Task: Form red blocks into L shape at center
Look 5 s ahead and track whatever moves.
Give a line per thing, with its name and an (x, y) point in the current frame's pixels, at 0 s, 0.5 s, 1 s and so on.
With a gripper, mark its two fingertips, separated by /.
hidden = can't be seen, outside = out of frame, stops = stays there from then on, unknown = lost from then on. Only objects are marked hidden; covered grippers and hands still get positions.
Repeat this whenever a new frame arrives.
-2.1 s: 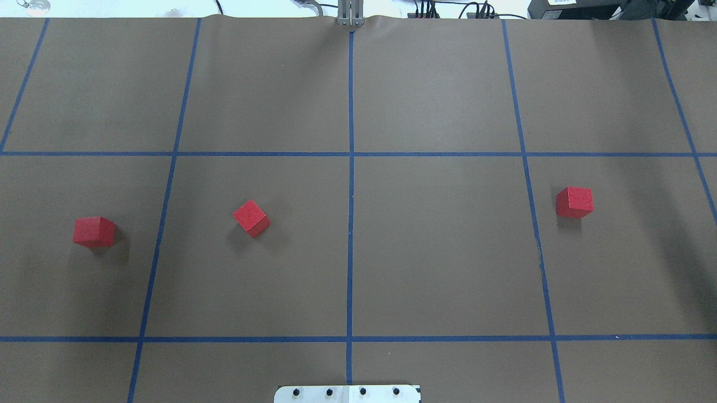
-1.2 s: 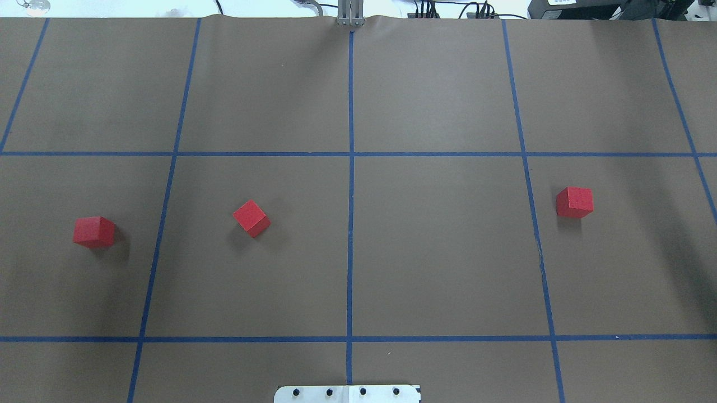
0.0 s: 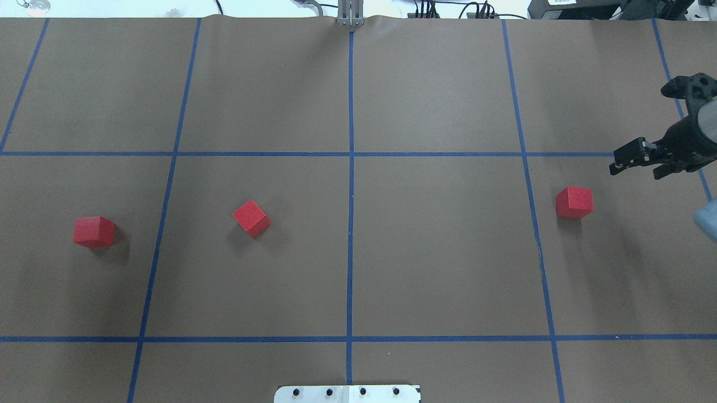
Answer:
red block: (575, 203) (575, 203) (575, 203) (575, 203) (574, 203) (556, 192) (483, 186) (424, 202) (391, 226) (357, 251) (351, 259)
robot's right gripper: (616, 170)/(658, 173) (572, 190)/(614, 190) (556, 199)/(597, 198) (555, 200)/(596, 199) (559, 202)/(596, 202) (552, 196)/(576, 196) (472, 178)/(496, 182) (392, 205)/(417, 211) (358, 241)/(384, 245) (343, 253)/(368, 257) (339, 259)/(364, 262)

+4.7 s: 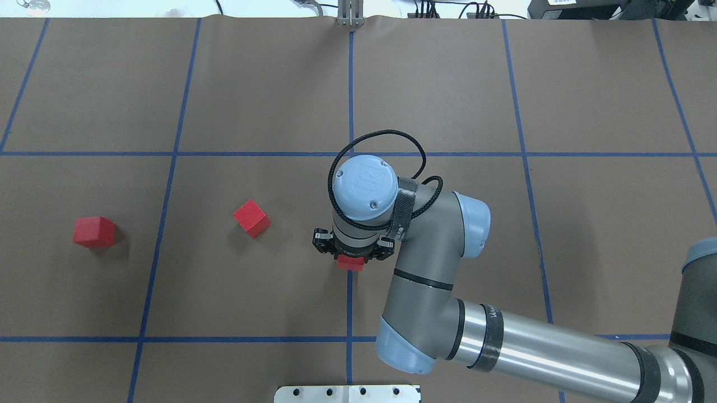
robot's left gripper: outside outside outside outside outside outside outside outside outside/(20, 138) (137, 175)/(182, 154) (207, 211)/(245, 183)
robot's right gripper: (340, 256)/(365, 259) (339, 261)/(364, 262) (339, 263)/(365, 265) (339, 263)/(364, 264) (337, 263)/(362, 264) (337, 263)/(362, 264) (337, 263)/(365, 264) (326, 261)/(370, 261) (344, 240)/(390, 243) (412, 185)/(459, 193) (456, 169)/(502, 175)

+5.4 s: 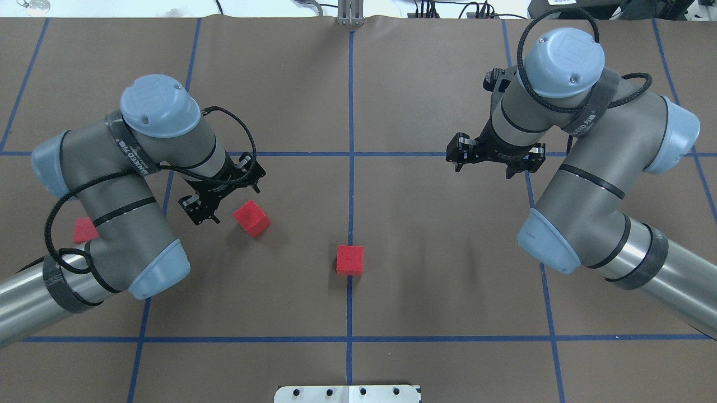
red block: (252, 218) (252, 218) (253, 219) (254, 219) (279, 202) (320, 190) (344, 203) (349, 217) (352, 224) stops
robot's left gripper: (223, 221)/(259, 195) (232, 228)/(268, 204) (235, 228)/(269, 205) (239, 230)/(267, 212) (268, 210)/(290, 198) (308, 184)/(334, 183) (333, 205)/(358, 206) (338, 218)/(363, 220) (341, 224)/(366, 226) (343, 229)/(368, 231) (343, 230)/(367, 232)
robot's right gripper: (460, 169)/(507, 175) (462, 170)/(508, 176) (462, 170)/(509, 176) (462, 170)/(508, 176) (463, 168)/(510, 174) (477, 163)/(524, 168) stops

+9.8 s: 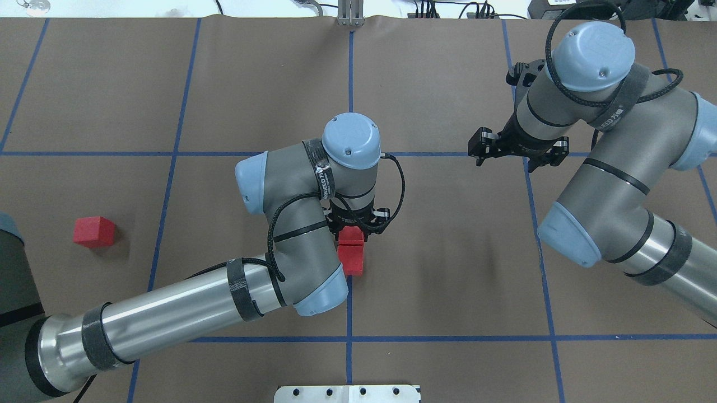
robot's left gripper: (340, 237)/(364, 238) (340, 237)/(364, 238) (340, 237)/(364, 238) (340, 237)/(364, 238) (339, 237)/(364, 238) (334, 236)/(368, 237) (331, 230)/(375, 232) (258, 215)/(304, 216) (117, 208)/(163, 211) (59, 209)/(106, 207) (60, 214)/(105, 208)

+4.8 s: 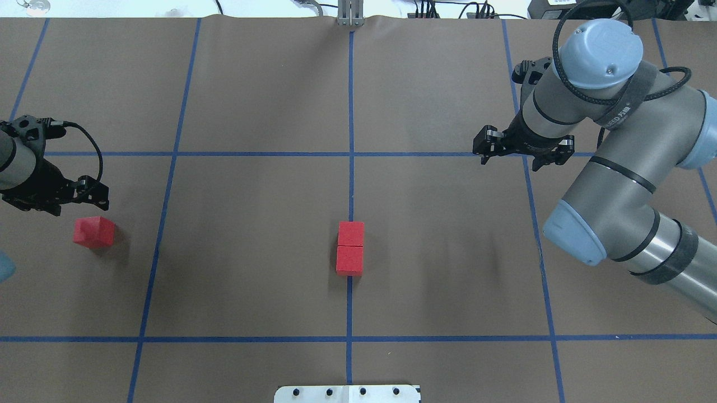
red block: (95, 232) (95, 232) (95, 232) (95, 232) (95, 232) (101, 229) (156, 198) (210, 191) (271, 200) (304, 207) (313, 208)
robot's left gripper: (61, 213)/(106, 207) (62, 217)/(106, 212) (76, 231)/(118, 227) (79, 233)/(119, 230) (78, 234)/(117, 232) (88, 232)/(114, 231) (147, 204)/(172, 196) (233, 205)/(254, 189) (273, 213)/(289, 194) (295, 221)/(306, 200) (310, 221)/(315, 199)
robot's right gripper: (485, 161)/(532, 167) (485, 161)/(532, 167) (483, 161)/(530, 167) (483, 161)/(530, 166) (482, 160)/(529, 166) (481, 160)/(529, 166) (485, 157)/(532, 162) (504, 150)/(552, 157) (517, 150)/(565, 157) (535, 150)/(583, 156) (554, 150)/(603, 156)

